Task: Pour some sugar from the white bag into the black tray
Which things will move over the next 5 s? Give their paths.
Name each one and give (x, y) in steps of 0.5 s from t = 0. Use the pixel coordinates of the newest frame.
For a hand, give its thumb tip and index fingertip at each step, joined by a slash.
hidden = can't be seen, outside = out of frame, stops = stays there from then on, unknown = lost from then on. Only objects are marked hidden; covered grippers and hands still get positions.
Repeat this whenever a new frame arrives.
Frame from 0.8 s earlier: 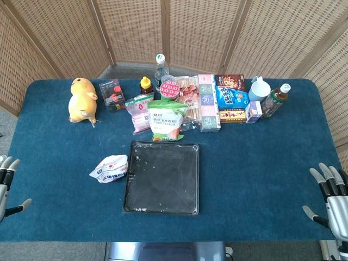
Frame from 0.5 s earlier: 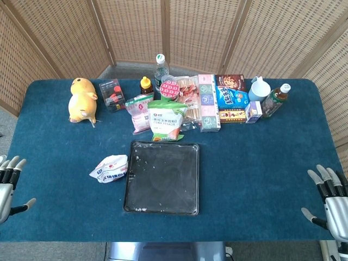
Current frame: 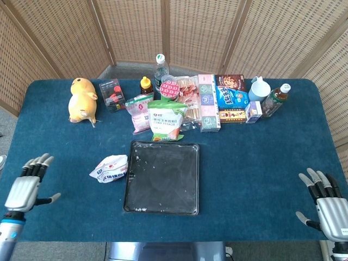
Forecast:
white sugar bag: (110, 169) (110, 169) (110, 169) (110, 169) (111, 169) (108, 166) (105, 164) (109, 166) (125, 167) (138, 168) (146, 171)
left robot hand: (60, 194)/(53, 157) (90, 189)/(79, 154) (101, 187)/(91, 153) (113, 186)/(102, 151) (119, 183)/(109, 148) (116, 176)/(107, 153) (112, 173)/(103, 153) (111, 174)/(109, 154) (119, 170)/(130, 154) (127, 161)/(147, 156) (136, 160)/(155, 160)

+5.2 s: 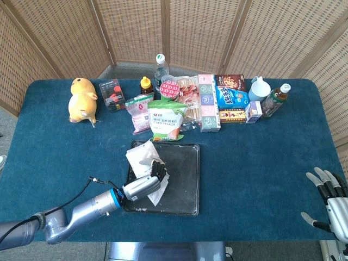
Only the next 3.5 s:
white sugar bag: (148, 172) (143, 170) (133, 165) (112, 153) (108, 151) (107, 153) (110, 164) (116, 173)
left robot hand: (140, 162)/(157, 162) (132, 160)/(151, 159) (116, 155)/(134, 151) (111, 159)/(110, 141) (111, 161)/(105, 140) (112, 165)/(103, 133) (109, 175)/(99, 138) (79, 182)/(62, 144)
right robot hand: (302, 213)/(307, 173) (300, 214)/(305, 174) (299, 214)/(303, 175) (297, 215)/(300, 175) (295, 215)/(298, 176) stops

